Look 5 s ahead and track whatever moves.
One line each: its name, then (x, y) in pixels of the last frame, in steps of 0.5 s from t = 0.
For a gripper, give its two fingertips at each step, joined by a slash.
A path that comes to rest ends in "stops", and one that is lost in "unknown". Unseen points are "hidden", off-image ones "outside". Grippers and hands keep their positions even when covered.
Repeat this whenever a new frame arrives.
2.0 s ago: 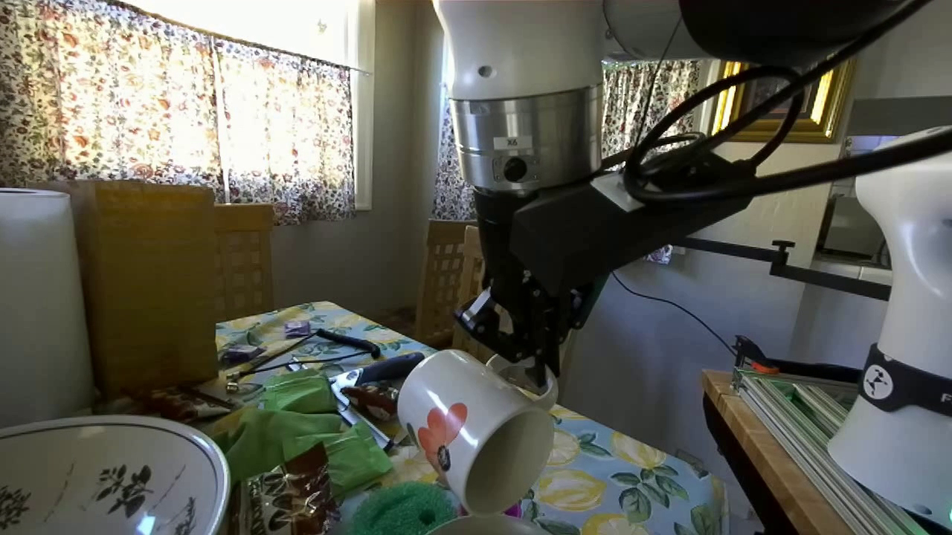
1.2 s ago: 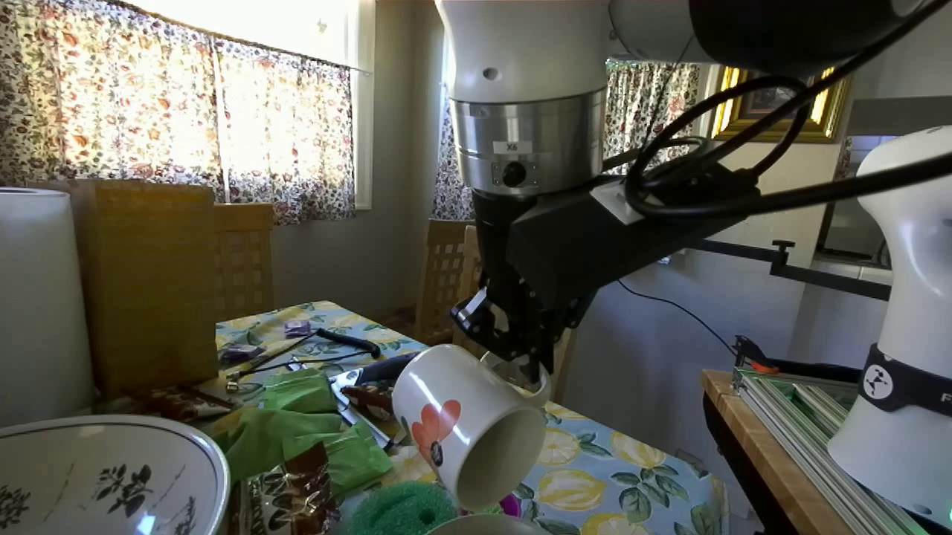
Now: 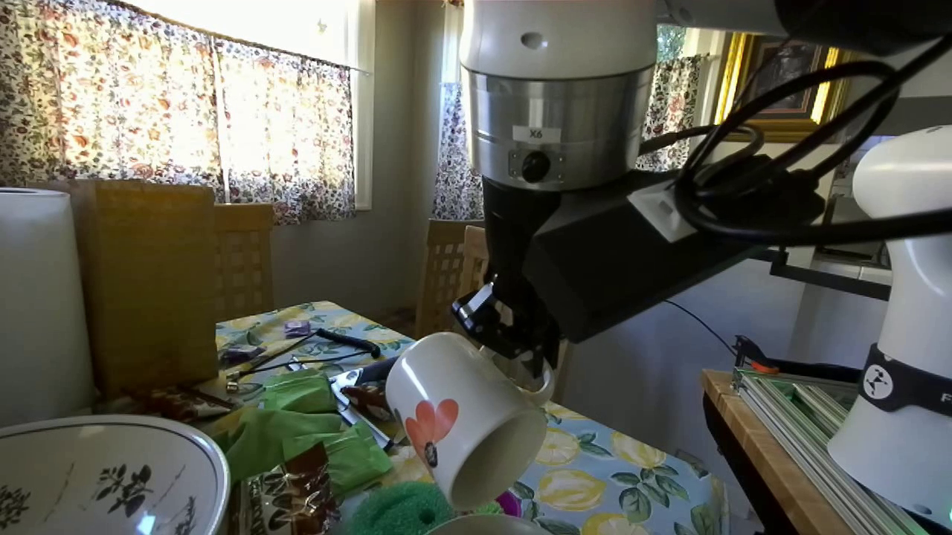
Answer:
white mug with orange flower: (467, 418) (469, 405) (470, 394) (471, 394) (473, 406) (479, 414) (488, 418) (480, 420) (466, 395) (458, 381) (450, 370)
gripper: (543, 363)/(534, 368) (547, 352)/(537, 357) (548, 343)/(538, 348) (549, 342)/(539, 347) (549, 350)/(539, 355) (553, 361)/(543, 366) (567, 356)/(557, 363) (558, 354)/(548, 361) (545, 332)/(535, 338) (537, 323)/(527, 329) (535, 306)/(525, 313)

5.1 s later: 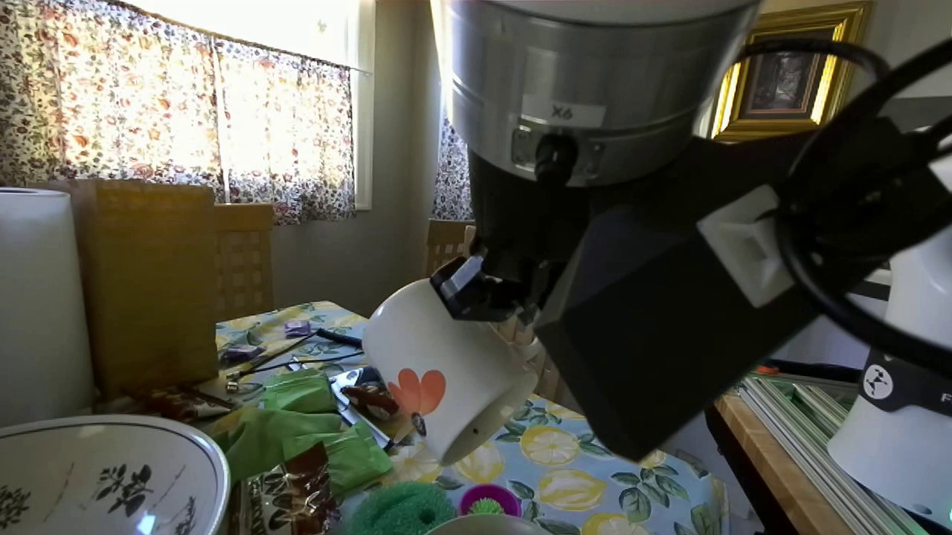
white mug with orange flower: (449, 369) (454, 373) (461, 366) (466, 358) (464, 358) (461, 356) (455, 353) stops
gripper: (535, 306)/(525, 312) (541, 308)/(531, 314) (546, 304)/(535, 311) (551, 296)/(540, 302) (550, 295)/(539, 302) (550, 295)/(539, 301) (541, 287)/(530, 294) stops

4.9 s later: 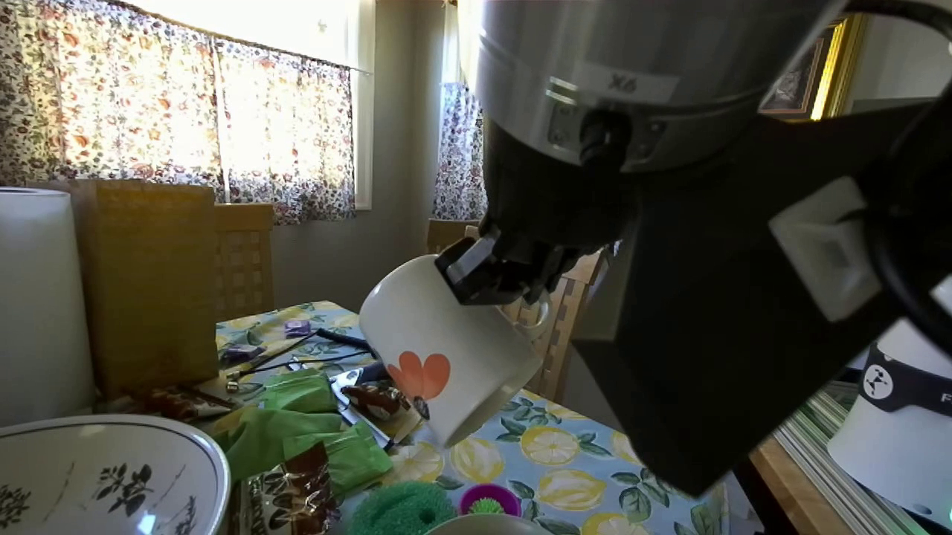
white mug with orange flower: (451, 348) (445, 351) (440, 355) (431, 362) (398, 359) (388, 365) (389, 384) (404, 387) (402, 355) (403, 317) (411, 282)
gripper: (540, 285)/(529, 292) (539, 286)/(528, 293) (532, 288)/(521, 295) (525, 293)/(513, 300) (489, 298)/(477, 304) (492, 295)/(480, 302) (488, 317)/(475, 323) (509, 332)/(497, 336) (495, 325)/(482, 327) (495, 309)/(484, 308) (488, 285)/(477, 282)

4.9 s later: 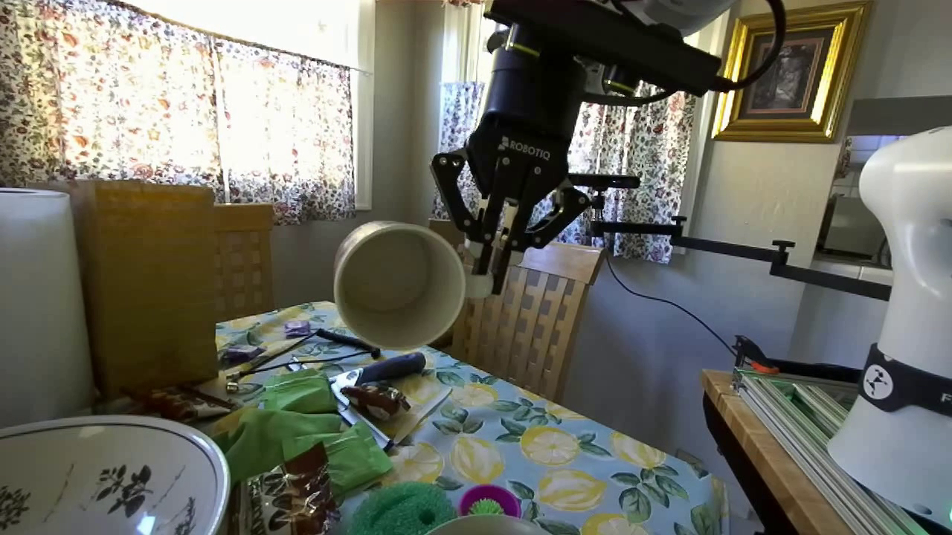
white mug with orange flower: (402, 285) (435, 272) (469, 268) (481, 275) (477, 287) (477, 294) (483, 298) (477, 308) (470, 321) (469, 339) (473, 371)
gripper: (490, 291)/(479, 289) (507, 280)/(496, 277) (551, 284)/(541, 283) (551, 284)/(541, 283) (544, 305)/(535, 304) (545, 308)/(536, 306) (546, 306)/(538, 305) (547, 316)/(539, 316) (536, 322)/(527, 322) (536, 343)/(527, 343) (544, 384)/(535, 383)

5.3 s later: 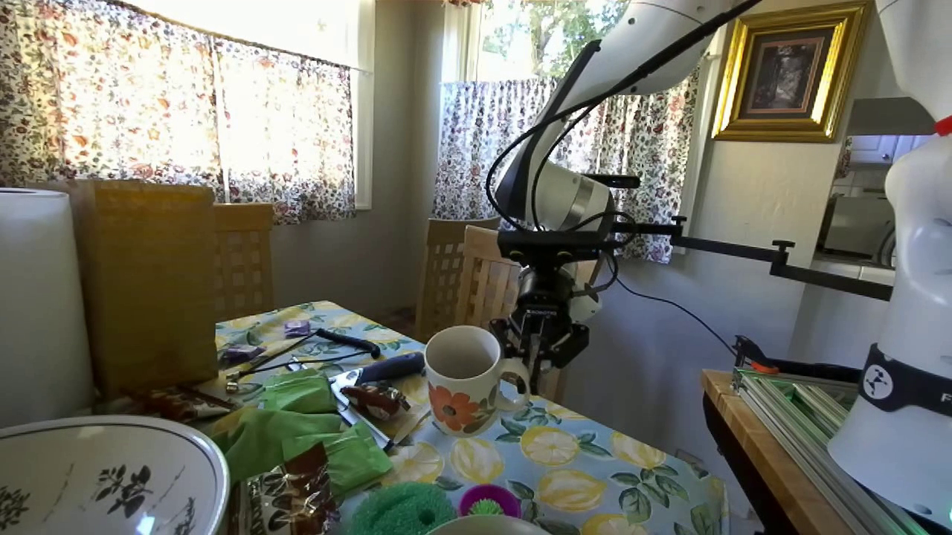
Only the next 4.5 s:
white mug with orange flower: (467, 380) (466, 394) (472, 412) (472, 418) stops
gripper: (532, 391)/(524, 390) (528, 406)/(519, 404) (537, 422)/(528, 422) (537, 426)/(529, 426) (537, 428)/(528, 427) (538, 428)/(527, 428) (561, 415)/(511, 413) (556, 361)/(496, 360) (584, 274)/(516, 280) (589, 260)/(520, 267)

